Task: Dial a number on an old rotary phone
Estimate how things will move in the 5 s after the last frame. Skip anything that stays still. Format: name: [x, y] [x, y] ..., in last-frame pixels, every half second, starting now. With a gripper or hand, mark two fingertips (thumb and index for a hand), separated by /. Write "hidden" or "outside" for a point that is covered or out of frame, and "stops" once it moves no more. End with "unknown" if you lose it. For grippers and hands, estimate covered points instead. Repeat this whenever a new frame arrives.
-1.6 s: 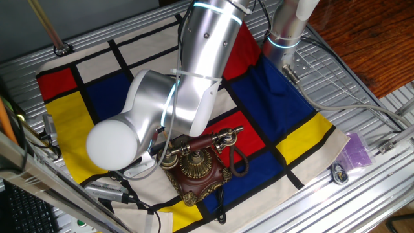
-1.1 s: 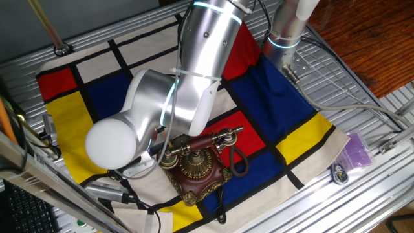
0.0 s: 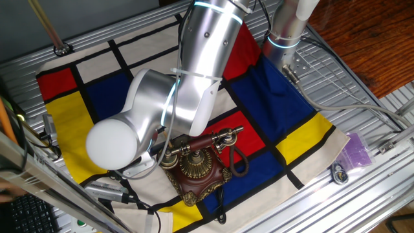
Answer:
small wooden stick: hidden hidden hidden [161, 131] [164, 134] [167, 137] [167, 137] [168, 138] [168, 136] [167, 133] [168, 130]
human hand: [14, 198]/[26, 192] [78, 178]/[89, 168] [142, 157]/[152, 144] [152, 141]/[157, 135] [153, 139]/[158, 133] [153, 140]/[157, 134] [45, 183]/[53, 176] [18, 194]/[28, 188] outside outside outside

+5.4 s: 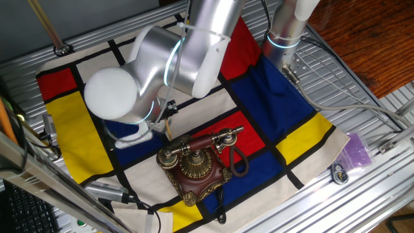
gripper: [166, 115]/[164, 116] [168, 115]/[166, 116] [174, 116]/[172, 116] [176, 118]/[174, 119] [176, 118]/[174, 119] [176, 119]/[174, 120] [174, 120]/[172, 121] [173, 120]/[171, 121] [172, 122]/[170, 122] stops

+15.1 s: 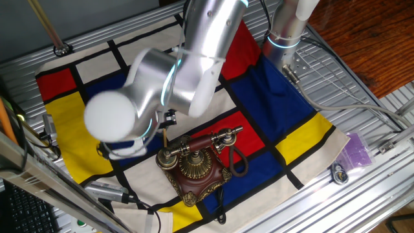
small wooden stick: [165, 137] [164, 135] [161, 129] [160, 126] [159, 124] [158, 124] [158, 124] [160, 122] [161, 120] stops
gripper: [165, 122]/[163, 122] [166, 120]/[164, 120] [165, 115]/[164, 115] [166, 113]/[165, 112] [166, 111]/[164, 110] [166, 111]/[164, 111] [166, 112]/[164, 111] [167, 110]/[166, 109] stops

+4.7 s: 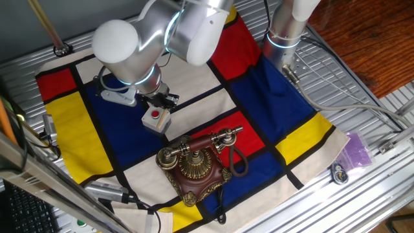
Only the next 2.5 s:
small wooden stick: [162, 118] [162, 118] [162, 119] [162, 121] [169, 124] [190, 130]

